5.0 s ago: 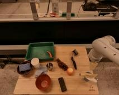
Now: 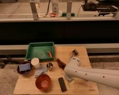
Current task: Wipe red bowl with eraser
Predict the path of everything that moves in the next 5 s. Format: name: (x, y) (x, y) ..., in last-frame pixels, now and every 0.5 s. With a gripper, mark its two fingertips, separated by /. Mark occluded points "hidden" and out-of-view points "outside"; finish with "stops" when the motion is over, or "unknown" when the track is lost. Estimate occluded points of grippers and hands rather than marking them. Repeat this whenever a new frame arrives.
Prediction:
black rectangular eraser: (62, 84) (62, 84) (62, 84) (63, 84) (63, 84) (63, 84) (59, 84) (55, 85) (50, 85) (46, 86) (42, 86)
robot's right gripper: (70, 87)/(63, 74) (69, 87)/(62, 75) (69, 88)/(61, 75) (68, 88)/(60, 76) (66, 87)/(54, 80) (66, 87)/(54, 81) (65, 85)/(59, 82) (63, 84)/(60, 82) (61, 84)/(57, 82) (51, 85)/(46, 85) (42, 87)/(37, 87)

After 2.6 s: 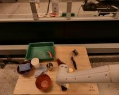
black rectangular eraser: (63, 84) (58, 85) (54, 85) (50, 85) (45, 86) (42, 86) (44, 84) (46, 82) (49, 79) (50, 78) (50, 77)
robot's right gripper: (66, 87)/(55, 81) (64, 85)/(59, 82) (63, 84)/(59, 82) (59, 84)/(55, 82) (49, 86)/(44, 85) (43, 87)/(37, 87) (46, 87)/(36, 86) (47, 83)/(42, 82) (47, 80)/(46, 80) (49, 79)/(48, 79) (50, 78)/(49, 78)

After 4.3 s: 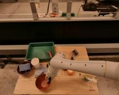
black rectangular eraser: (50, 78) (51, 77) (49, 78) (44, 81) (39, 84) (39, 86) (45, 84) (46, 81) (42, 79) (38, 81) (36, 83)
red bowl: (43, 82) (43, 82) (43, 82) (43, 82) (42, 81) (41, 80) (40, 81) (39, 82) (39, 82) (40, 81) (41, 81)
robot's right gripper: (48, 79)/(47, 79) (49, 78)/(48, 78) (47, 79)/(46, 79) (42, 82)/(41, 82) (36, 85)/(35, 86) (37, 88)/(36, 88) (44, 86)/(43, 86) (46, 81)/(45, 81) (41, 80)/(40, 80) (38, 82)/(37, 82) (35, 84)/(34, 85)

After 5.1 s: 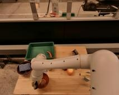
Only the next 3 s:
black rectangular eraser: (36, 84) (41, 85) (44, 84) (45, 81) (43, 79) (39, 80) (36, 82)
robot's right gripper: (35, 85)/(34, 85) (40, 86)/(39, 86) (43, 85)/(42, 86) (44, 81)/(44, 81) (42, 79)/(41, 80) (37, 81)/(36, 81) (35, 84)/(34, 85)

